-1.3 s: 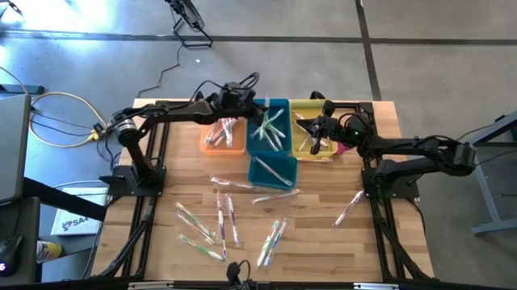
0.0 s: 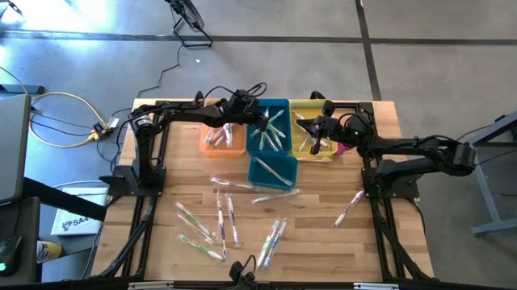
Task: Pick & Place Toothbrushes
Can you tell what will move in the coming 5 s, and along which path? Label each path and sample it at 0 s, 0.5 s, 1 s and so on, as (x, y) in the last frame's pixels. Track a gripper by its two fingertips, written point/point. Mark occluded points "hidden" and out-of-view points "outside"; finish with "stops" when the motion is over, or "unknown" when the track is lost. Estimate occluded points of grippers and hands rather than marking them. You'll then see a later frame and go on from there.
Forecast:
robot's left gripper: (265, 116)/(269, 119) (264, 116)/(269, 119) (267, 122)/(272, 125) (258, 119)/(262, 123) (241, 135)/(244, 141) (231, 146)/(231, 152) (231, 144)/(231, 149) (231, 144)/(232, 150) (232, 149)/(233, 156) (232, 157)/(233, 164) (231, 172)/(232, 179)

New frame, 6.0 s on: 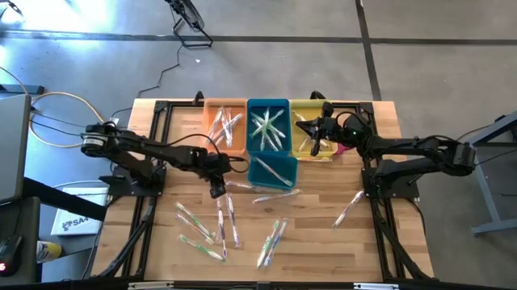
wrapped purple toothbrush: (233, 183) (233, 183) (233, 183) (232, 184) (231, 185) (229, 184) (225, 187) (224, 186) (224, 183) (227, 170) (231, 156)
robot's left gripper: (223, 178)/(225, 185) (221, 179)/(223, 186) (221, 180)/(223, 187) (216, 185)/(217, 189) (215, 187)/(216, 191) (215, 189)/(215, 190) (211, 193)/(211, 193) (208, 192)/(208, 192) (214, 187)/(214, 187) (218, 175)/(218, 175) (222, 165)/(222, 165)

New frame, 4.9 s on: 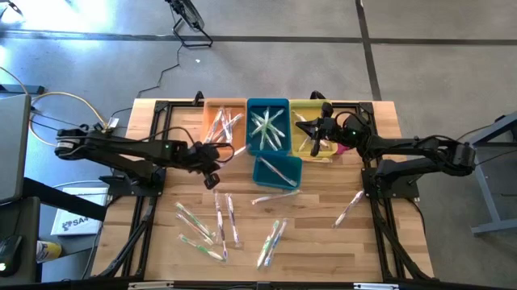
wrapped purple toothbrush: (229, 159) (238, 145) (246, 135) (248, 135) (248, 136) (248, 136) (249, 135) (249, 135) (249, 135) (249, 135) (252, 131)
robot's left gripper: (220, 167)/(220, 167) (235, 149)/(235, 149) (242, 142)/(242, 142) (243, 144)/(243, 144) (243, 144)/(243, 144) (243, 144)/(243, 144) (243, 144)/(243, 144) (242, 143)/(243, 146) (241, 142)/(243, 148) (239, 142)/(242, 147) (231, 137)/(233, 142)
robot's right gripper: (296, 123)/(296, 123) (296, 122)/(296, 122) (288, 133)/(289, 127) (260, 135)/(261, 125) (250, 140)/(249, 129) (249, 133)/(249, 128) (249, 132)/(249, 129) (249, 132)/(249, 129) (249, 132)/(249, 129) (249, 132)/(249, 130) (252, 127)/(252, 125)

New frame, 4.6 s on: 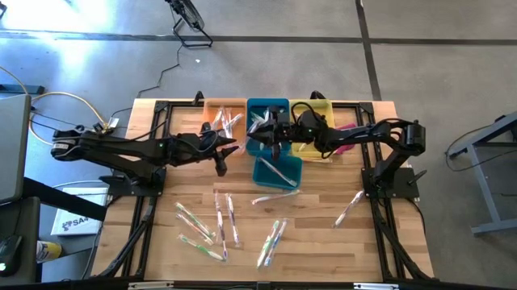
wrapped purple toothbrush: (249, 135) (253, 130) (267, 123) (294, 120) (305, 119) (310, 121) (309, 124) stops
robot's left gripper: (237, 140)/(239, 146) (230, 137)/(233, 143) (221, 140)/(224, 145) stops
robot's right gripper: (249, 132)/(249, 130) (255, 124)/(255, 122) (266, 123)/(267, 121) (297, 114)/(298, 113) (305, 114)/(307, 113) (310, 115)/(311, 114) (306, 124)/(308, 123) (304, 125)/(306, 124) (304, 125)/(309, 123) (303, 124)/(310, 120) (305, 116)/(312, 113)

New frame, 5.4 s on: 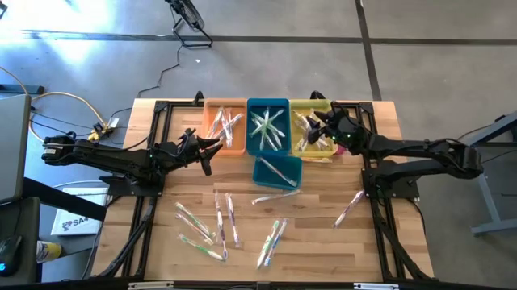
robot's right gripper: (307, 117)/(314, 112) (305, 119)/(312, 114) (305, 115)/(311, 109) (298, 122)/(301, 114) (294, 140)/(294, 137) (293, 150)/(293, 150) (304, 158)/(304, 158) (312, 180)/(312, 180) (315, 171)/(315, 171) (318, 163)/(318, 163) (318, 157)/(318, 157)

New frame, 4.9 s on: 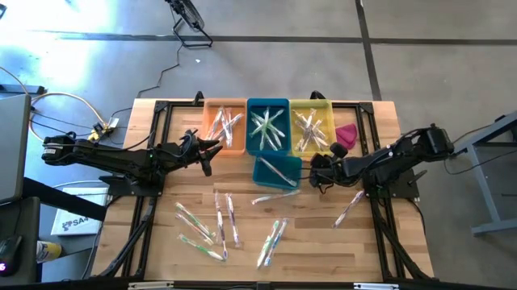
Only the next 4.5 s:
wrapped orange toothbrush: (313, 160) (313, 160) (313, 163) (314, 167) (314, 171) stops
robot's right gripper: (318, 158)/(318, 158) (317, 158)/(317, 158) (316, 166)/(316, 166) (324, 178)/(324, 177) (326, 177)/(326, 177) (326, 173)/(326, 173) (326, 177)/(326, 177) (325, 178)/(326, 176) (326, 182)/(329, 176) (325, 186)/(329, 179)

